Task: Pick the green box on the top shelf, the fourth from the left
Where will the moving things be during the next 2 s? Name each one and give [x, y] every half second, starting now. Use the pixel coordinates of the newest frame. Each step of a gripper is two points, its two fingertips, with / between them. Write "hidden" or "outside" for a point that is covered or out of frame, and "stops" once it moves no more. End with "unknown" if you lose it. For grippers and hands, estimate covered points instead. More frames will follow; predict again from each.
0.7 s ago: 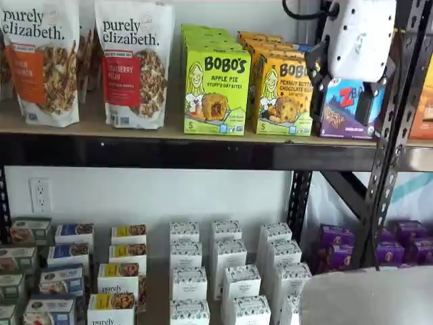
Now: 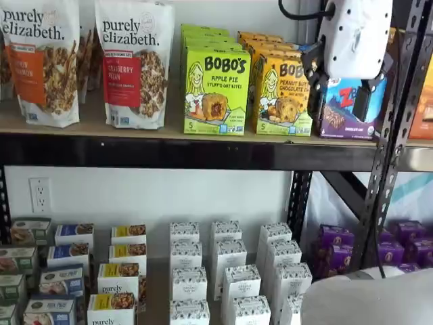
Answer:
white gripper with black fingers: [313, 117]/[361, 122] [298, 110]/[344, 114] [274, 100]/[320, 104] [249, 90]/[295, 94] [236, 80]/[281, 83]

